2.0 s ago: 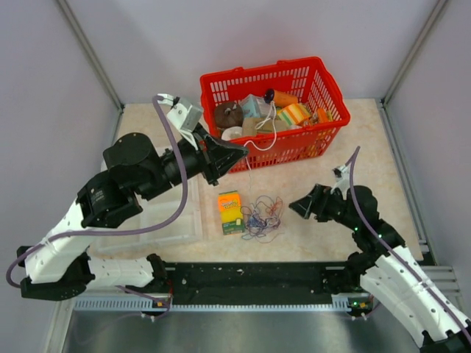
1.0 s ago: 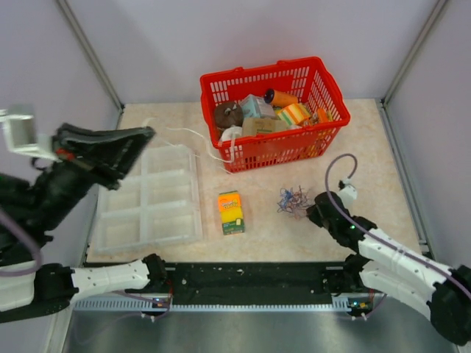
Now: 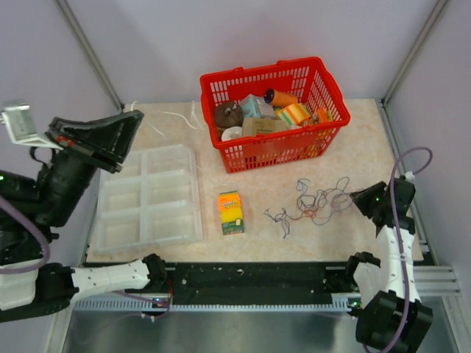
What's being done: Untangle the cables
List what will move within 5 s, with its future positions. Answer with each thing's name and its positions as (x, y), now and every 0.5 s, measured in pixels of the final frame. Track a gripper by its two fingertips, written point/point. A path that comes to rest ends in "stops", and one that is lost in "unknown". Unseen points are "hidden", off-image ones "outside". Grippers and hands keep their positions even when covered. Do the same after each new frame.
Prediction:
white cable: (175, 125) (194, 128) (187, 133) (177, 130) (95, 127) (176, 135) (213, 121) hidden (152, 83) (127, 62) hidden
dark purple cable: (303, 208) (286, 211) (286, 210) (290, 207) (322, 200) stops
dark purple cable: (324, 199) (309, 199) (309, 199) (309, 199) (325, 201) stops
robot's left gripper: (143, 110)/(143, 110) (168, 117)/(168, 117) (159, 120)/(159, 120) (139, 116)/(139, 116) (47, 113)/(47, 113) (159, 92)/(159, 92) (185, 102)/(185, 102) (134, 74)/(134, 74) (115, 54)/(115, 54) (114, 56)/(114, 56) (131, 123)/(131, 123)
robot's right gripper: (351, 195)/(353, 198) (282, 210)/(298, 215) (267, 211)/(273, 216) (278, 208)/(278, 208) (351, 205)/(351, 205) (352, 198)/(352, 198) (349, 203)/(349, 203) (347, 203)/(347, 203) (344, 202)/(344, 202) stops

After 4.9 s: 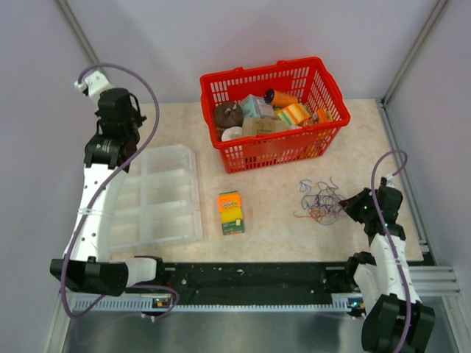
robot's left gripper: (129, 112)/(129, 112) (158, 161)/(158, 161) (162, 151)/(162, 151) (163, 165)/(163, 165) (156, 167)/(169, 154) (173, 194)/(184, 178) (166, 190)/(173, 172) (169, 176)/(170, 173) (165, 160)/(165, 160) (169, 164)/(170, 161) (155, 157)/(165, 140)

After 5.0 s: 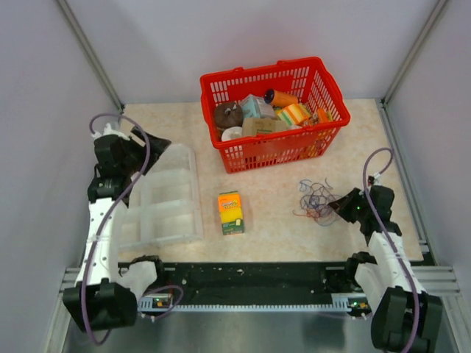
dark purple cable: (318, 199) (296, 207) (297, 207) (296, 206) (293, 203) (290, 201) (288, 199) (225, 178) (234, 171) (250, 166) (248, 166)
dark purple cable: (319, 202) (297, 211) (299, 213) (299, 212) (296, 212) (293, 213) (289, 214) (229, 258) (225, 258) (264, 228) (298, 203)
blue cable: (314, 201) (296, 208) (299, 210) (299, 210) (296, 211) (292, 213) (288, 215) (239, 262) (218, 273) (230, 256) (262, 233)
orange cable: (311, 212) (294, 218) (297, 220) (297, 220) (294, 222) (290, 225) (286, 227) (221, 260) (218, 253) (259, 225) (294, 200)
robot's left gripper: (159, 156)/(170, 142) (257, 204)/(271, 212) (285, 220)/(301, 230) (274, 221)/(295, 231) (288, 223)/(289, 224) (287, 201)/(287, 201) (293, 184)/(293, 184) (173, 136)/(173, 136) (263, 136)/(263, 136) (250, 126)/(250, 126) (221, 145)/(221, 145)
robot's right gripper: (329, 204)/(329, 204) (300, 213)/(300, 213) (297, 217)/(297, 218) (298, 217)/(298, 217) (298, 218)/(298, 218) (296, 216)/(304, 220) (296, 213)/(302, 217) (306, 210)/(311, 215) (262, 240)/(272, 229) (229, 229)/(242, 223) (304, 186)/(304, 187)

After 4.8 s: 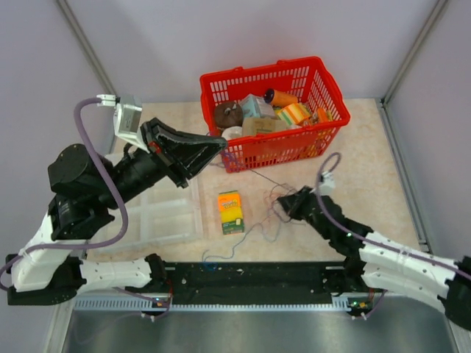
dark purple cable: (243, 167) (260, 163) (246, 160) (221, 147) (187, 159) (171, 173) (175, 185) (175, 189) stops
dark purple cable: (283, 207) (329, 194) (335, 205) (330, 208) (328, 206) (327, 205) (326, 205) (326, 204) (325, 204) (319, 204) (307, 206)
blue cable: (241, 241) (305, 215) (315, 213) (313, 213) (313, 212) (313, 212) (313, 212) (313, 212) (312, 211) (308, 211) (298, 212)
orange cable: (277, 204) (330, 192) (340, 197) (339, 197) (338, 195) (338, 195) (338, 195) (338, 195) (336, 195) (331, 197) (315, 205)
robot's left gripper: (226, 139)/(226, 139) (226, 153)/(226, 153) (224, 127)/(224, 127) (217, 134)/(217, 134) (155, 121)/(155, 121) (139, 154)/(139, 154) (164, 183)/(164, 183) (167, 199)/(167, 199) (163, 200)/(174, 183) (226, 187)/(239, 187) (271, 214)/(281, 219)
robot's right gripper: (279, 198)/(279, 198) (334, 175)/(337, 178) (335, 195)/(347, 211) (327, 193)/(341, 205) (324, 194)/(337, 205) (323, 193)/(336, 204) (323, 194)/(335, 204) (322, 194)/(335, 204) (322, 194)/(334, 204) (308, 206)/(313, 210) (297, 211)/(297, 211)

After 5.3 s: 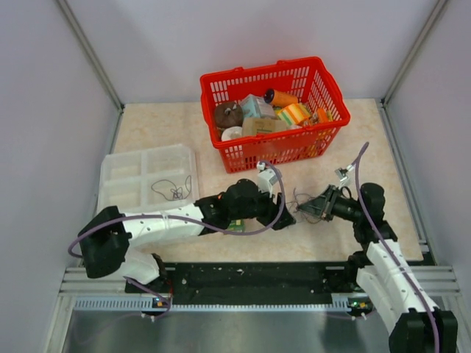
dark purple cable: (302, 207) (302, 221) (300, 224) (299, 217) (293, 202) (289, 193) (292, 190) (286, 179) (218, 171) (212, 175) (163, 182)
blue cable: (296, 212) (287, 223) (286, 226) (286, 223) (284, 217) (280, 211) (285, 210) (308, 202) (314, 203) stops
orange cable: (305, 207) (311, 219) (308, 221) (307, 221) (305, 227) (307, 228) (305, 227) (306, 222) (311, 220) (304, 220) (303, 220)
robot's left gripper: (283, 213)/(295, 221) (296, 209)/(307, 216) (303, 211)/(303, 211) (297, 195)/(297, 195) (301, 182)/(301, 182) (292, 173)/(292, 173) (295, 176)/(295, 176) (270, 146)/(270, 146) (248, 135)/(248, 135) (210, 158)/(210, 158) (160, 155)/(160, 155)
robot's right gripper: (297, 206)/(297, 206) (298, 205)/(298, 205) (301, 201)/(301, 201) (301, 199)/(315, 207) (299, 208)/(313, 217) (297, 207)/(308, 208) (282, 207)/(285, 208) (318, 212)/(318, 212) (326, 214)/(326, 214) (316, 209)/(316, 209) (314, 208)/(314, 208)

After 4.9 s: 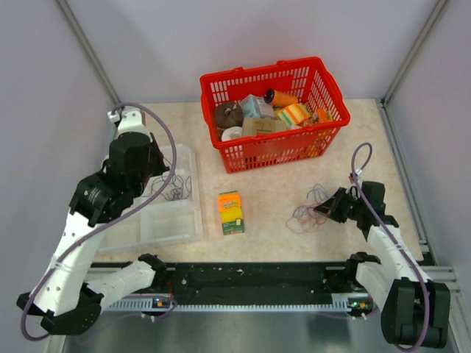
dark purple cable: (163, 181) (163, 190) (167, 192) stops
blue cable: (313, 201) (313, 201) (312, 201) (307, 204) (297, 211) (301, 219) (302, 222) (300, 227) (293, 229) (294, 226) (297, 217)
orange cable: (303, 220) (303, 220) (303, 220) (301, 222) (299, 228) (311, 235) (312, 235) (315, 237) (313, 239) (312, 235) (311, 219)
robot's left gripper: (162, 154)/(162, 154) (160, 170)/(160, 170) (169, 189)/(169, 189) (170, 188)/(182, 175) (253, 205)/(263, 207) (297, 224)/(307, 232) (302, 221)/(310, 228) (296, 225)/(296, 225) (279, 197)/(279, 197) (283, 214)/(298, 224) (287, 218)/(302, 226)
robot's right gripper: (315, 208)/(315, 208) (314, 209)/(314, 209) (313, 208)/(313, 208) (303, 213)/(303, 213) (294, 217)/(294, 217) (293, 214)/(293, 214) (295, 211)/(295, 211) (293, 212)/(294, 212) (299, 217)/(310, 224) (300, 215)/(303, 217) (295, 205)/(295, 205)

